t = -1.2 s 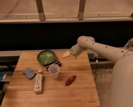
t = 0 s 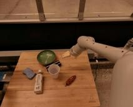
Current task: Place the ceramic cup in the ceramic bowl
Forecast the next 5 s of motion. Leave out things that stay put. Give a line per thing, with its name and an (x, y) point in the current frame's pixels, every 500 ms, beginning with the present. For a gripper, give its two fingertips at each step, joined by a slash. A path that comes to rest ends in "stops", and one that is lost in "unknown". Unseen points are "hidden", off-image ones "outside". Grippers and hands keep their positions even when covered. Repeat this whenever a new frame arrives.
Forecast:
translucent white cup: (54, 71) (54, 71) (54, 71) (54, 71) (54, 71) (54, 71) (54, 71) (54, 71) (54, 70) (54, 66) (55, 58)
robot's right gripper: (62, 57)/(73, 57) (62, 58)/(73, 57) (62, 58)/(73, 57) (60, 61)/(72, 59) (59, 63)/(71, 60) (57, 66)/(68, 63) (55, 69)/(66, 66) (54, 73)/(61, 70) (57, 71)/(58, 71) (58, 66)/(59, 66) (60, 57)/(61, 56)

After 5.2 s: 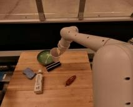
translucent white cup: (55, 55) (50, 52) (48, 52) (47, 53) (48, 54) (47, 55) (47, 55) (48, 55) stops
robot's right gripper: (59, 54)/(59, 54) (53, 51)/(54, 51) (51, 51)/(51, 51) (50, 53)/(50, 53) (49, 53)/(50, 53) (48, 54)/(49, 54) (49, 54)/(50, 53) stops

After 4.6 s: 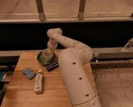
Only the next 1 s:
robot's right gripper: (50, 54)/(51, 54) (49, 55)/(51, 53) (46, 56)/(54, 51)

